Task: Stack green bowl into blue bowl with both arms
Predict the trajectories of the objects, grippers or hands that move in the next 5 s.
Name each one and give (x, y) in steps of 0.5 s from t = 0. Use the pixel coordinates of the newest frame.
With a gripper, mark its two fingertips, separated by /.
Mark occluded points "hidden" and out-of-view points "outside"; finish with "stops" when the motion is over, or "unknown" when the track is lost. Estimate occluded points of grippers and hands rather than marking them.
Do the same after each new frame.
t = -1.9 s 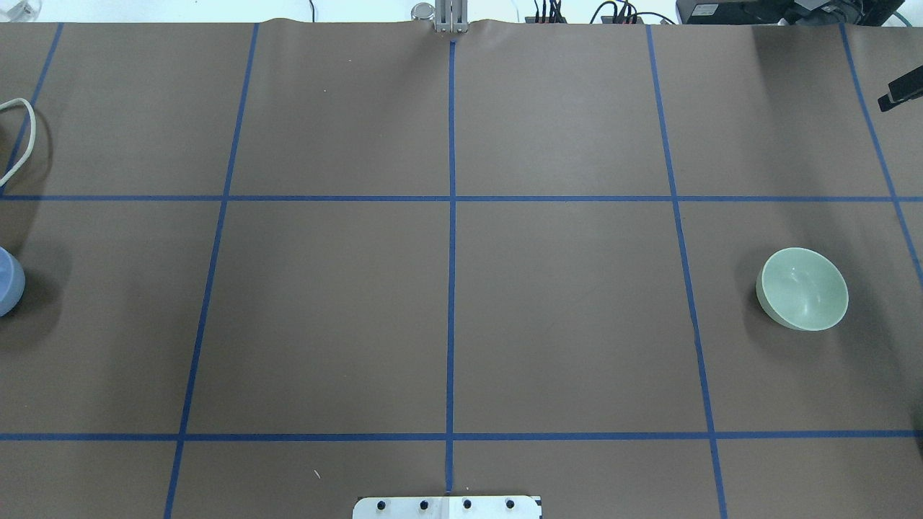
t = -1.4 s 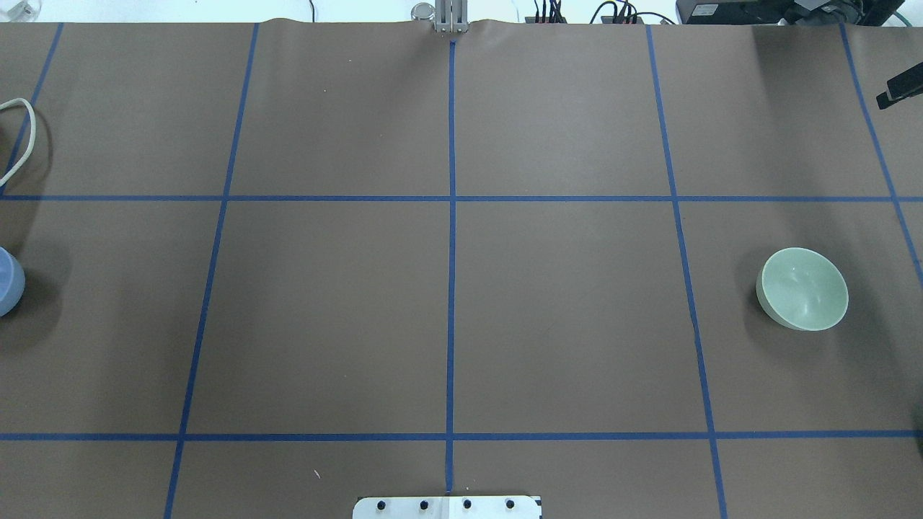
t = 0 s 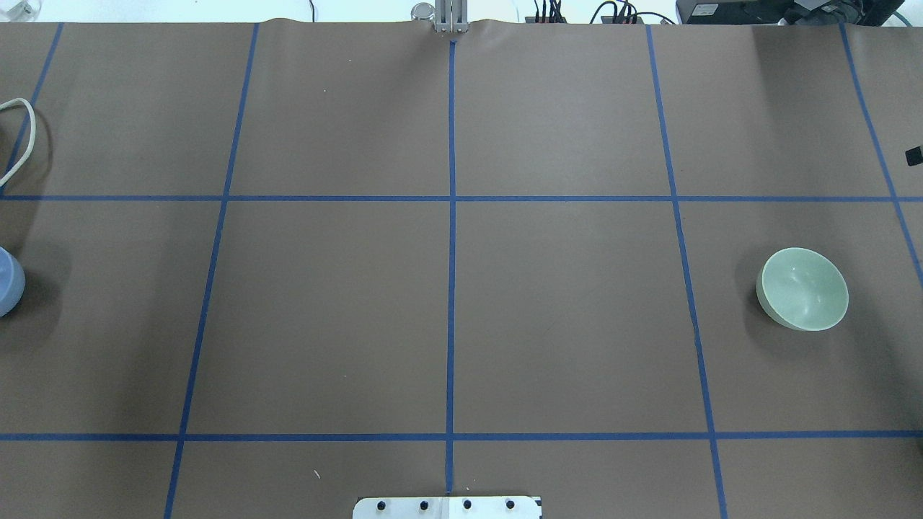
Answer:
blue bowl: (0, 281) (0, 281) (0, 281) (0, 281) (0, 281) (0, 281) (0, 281) (4, 274) (18, 255) (82, 216) (231, 196)
robot's left gripper: outside outside outside outside outside outside outside outside outside (42, 216)/(44, 216) (191, 206)/(194, 205)
robot's right gripper: (907, 175)/outside (894, 197)/outside (893, 197)/outside (893, 197)/outside (892, 195)/outside (891, 194)/outside (890, 192)/outside (889, 191)/outside (889, 192)/outside (884, 202)/outside (868, 223)/(918, 221)

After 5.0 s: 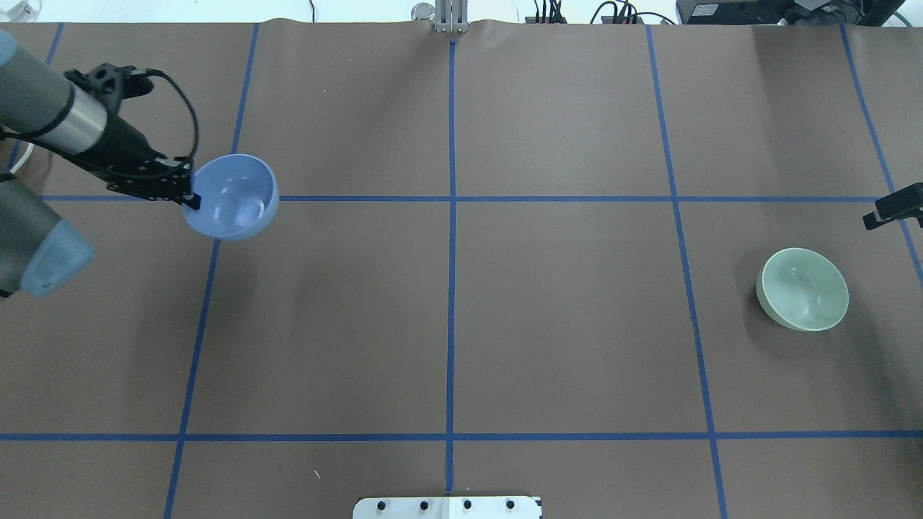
blue bowl: (231, 196) (314, 208) (357, 223) (394, 239) (432, 255) (442, 267) (447, 278) (450, 285) stops
green bowl: (802, 288) (802, 288) (802, 288) (802, 288) (802, 288) (802, 288) (802, 288) (799, 286) (791, 278) (783, 271) (699, 252)
robot's left gripper: (191, 206)/(194, 205) (301, 222)/(303, 221) (351, 231)/(354, 230) (377, 249)/(380, 248) (402, 273)/(404, 272) (409, 290)/(411, 290) (406, 290)/(422, 288) (381, 286)/(433, 280) (375, 275)/(428, 269) (316, 237)/(369, 230) (180, 194)/(232, 197)
robot's right gripper: (868, 223)/(918, 221) (852, 247)/(901, 243) (839, 265)/(886, 258) (830, 276)/(876, 266) (823, 281)/(868, 270) (820, 282)/(865, 271) (821, 282)/(865, 271) (822, 283)/(859, 274) (834, 280)/(838, 279) (813, 265)/(815, 265) (736, 210)/(738, 210)

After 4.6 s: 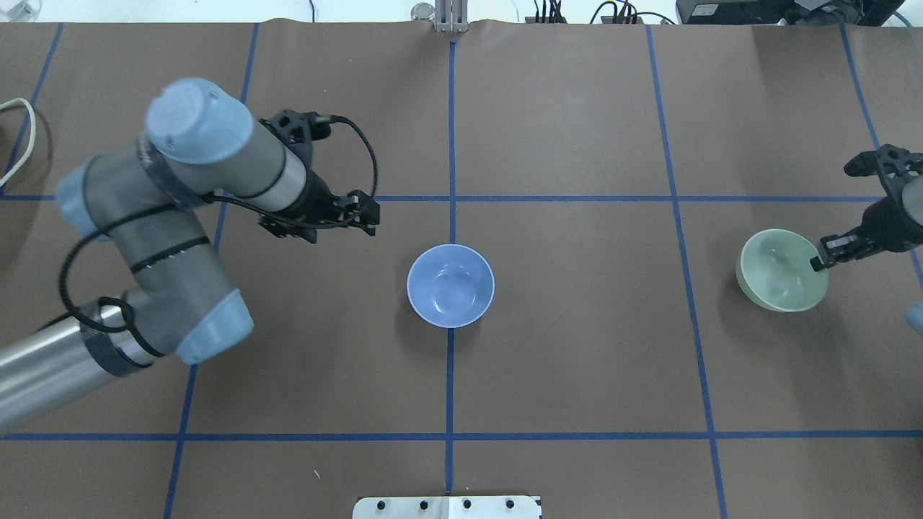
green bowl: (782, 270) (682, 248) (582, 227) (508, 232) (481, 268) (461, 292) (448, 292) (453, 272) (451, 260) (452, 269) (450, 276)
robot's left gripper: (296, 227)/(350, 222) (155, 188)/(207, 192) (20, 168)/(72, 180) outside/(2, 178) outside stops
robot's right gripper: (803, 258)/(805, 258) (721, 204)/(723, 205) (608, 218)/(610, 218) (549, 241)/(551, 241) (521, 277)/(523, 277) (505, 302)/(508, 302) (490, 299)/(492, 300) (496, 280)/(498, 280) (491, 267)/(494, 267) (493, 277)/(496, 277) (491, 284)/(493, 284)

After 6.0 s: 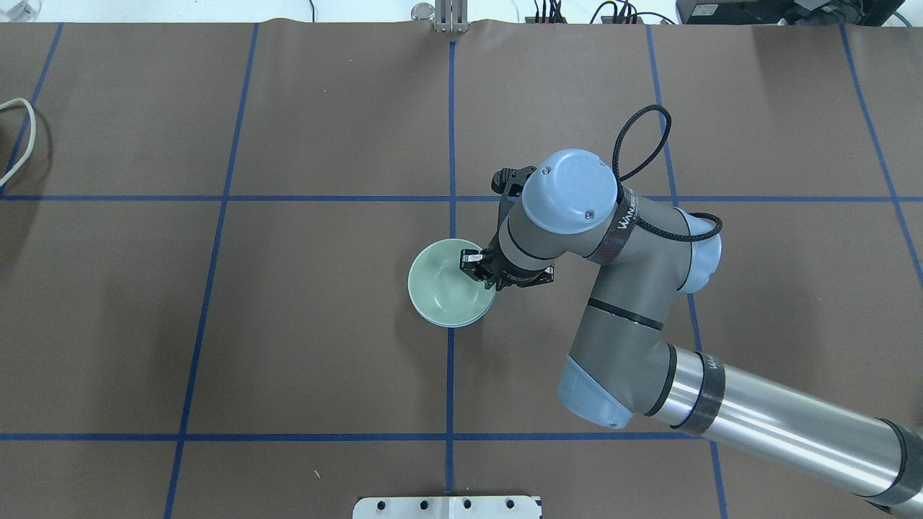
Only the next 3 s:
robot's right gripper: (489, 284)/(495, 285) (472, 270)/(511, 275) (524, 184)/(578, 190) (640, 138)/(693, 140) (750, 128)/(802, 129) (792, 122)/(847, 123) (827, 106)/(883, 107)

